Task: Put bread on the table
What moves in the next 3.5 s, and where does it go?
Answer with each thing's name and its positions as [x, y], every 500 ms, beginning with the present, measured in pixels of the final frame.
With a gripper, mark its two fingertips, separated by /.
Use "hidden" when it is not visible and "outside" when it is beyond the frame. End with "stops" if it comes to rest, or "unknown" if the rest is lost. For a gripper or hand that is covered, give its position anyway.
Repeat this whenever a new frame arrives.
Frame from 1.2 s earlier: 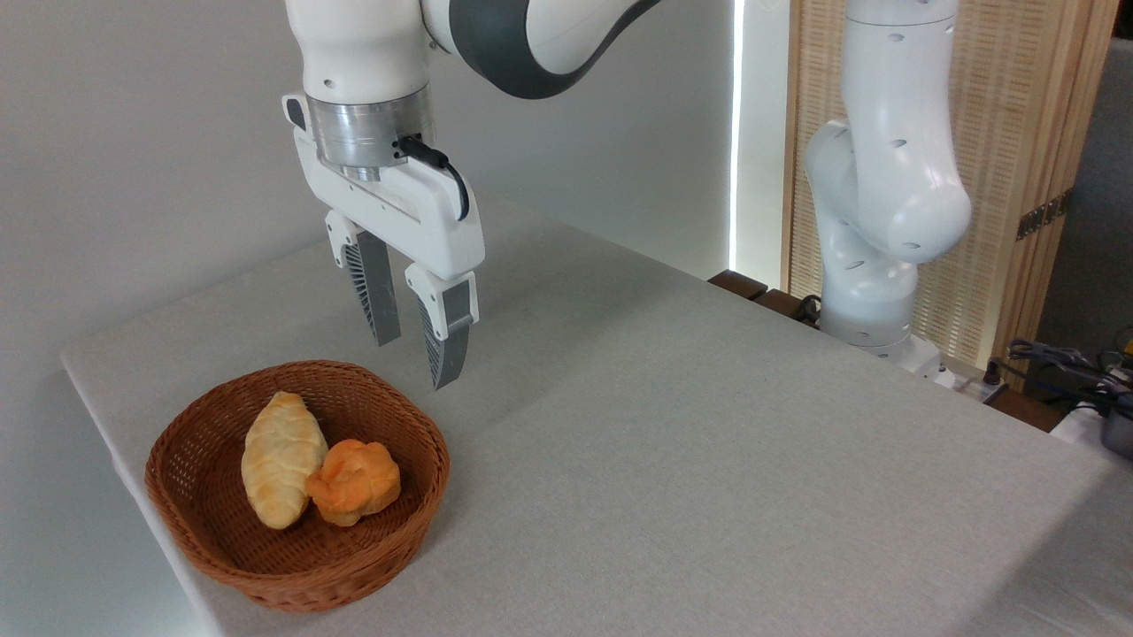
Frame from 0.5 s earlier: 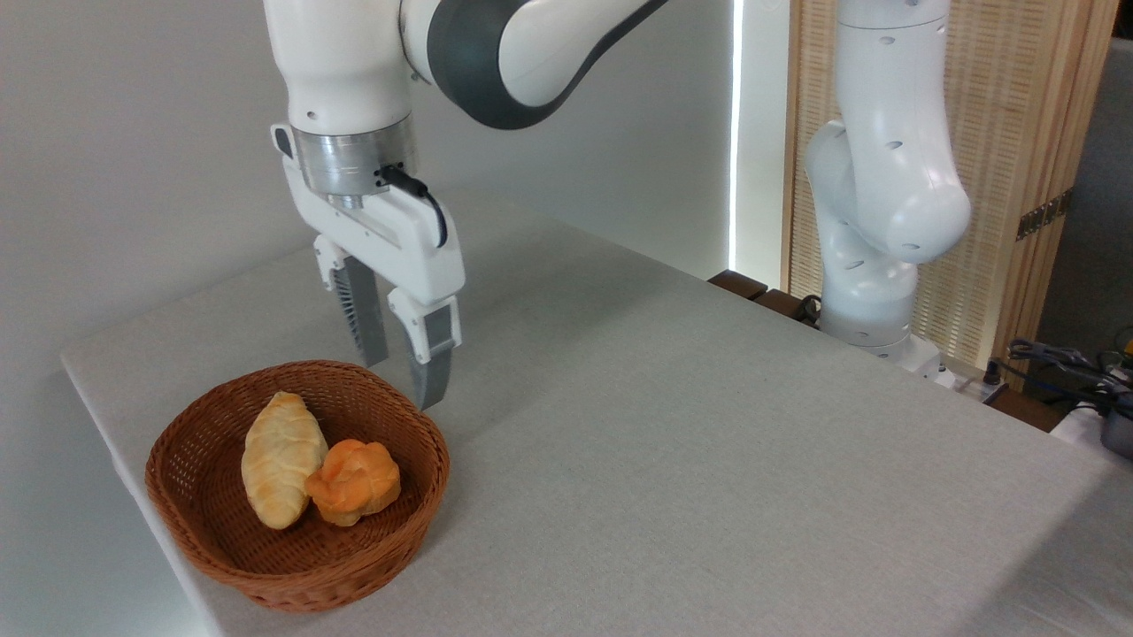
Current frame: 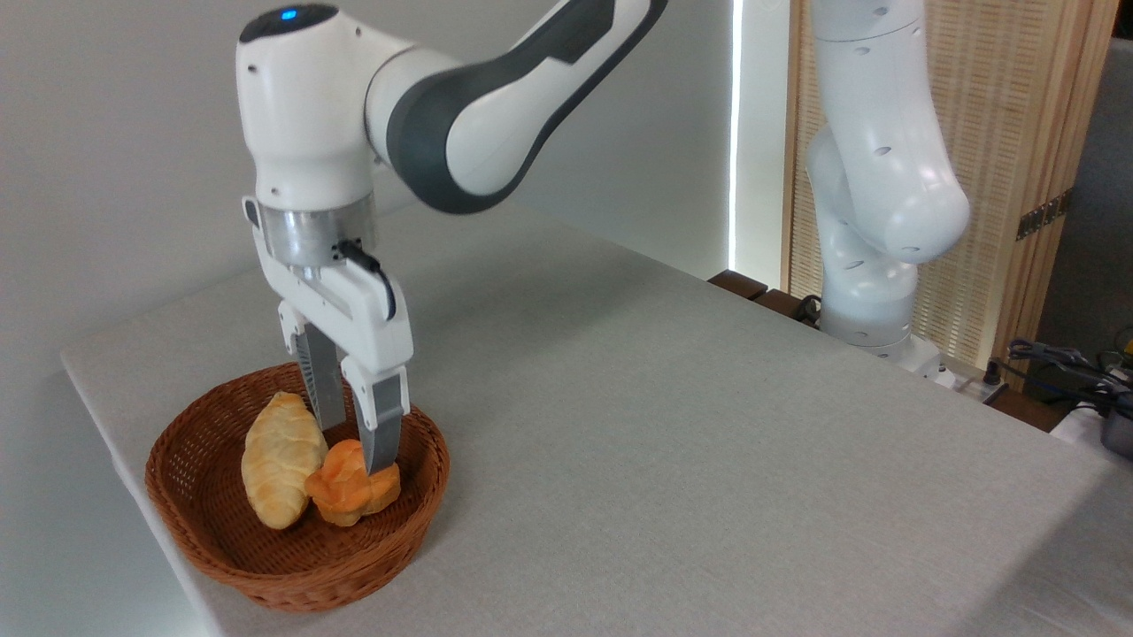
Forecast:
round orange bread roll: [354, 481] [353, 481] [344, 477] [347, 459] [424, 424] [471, 405] [470, 412] [460, 432]
robot gripper: [331, 425]/[379, 471] [333, 465]/[375, 504] [330, 459]/[365, 496] [335, 434]/[367, 470] [417, 402]/[447, 432] [466, 383]/[497, 413] [452, 376]/[489, 413] [397, 336]/[439, 379]

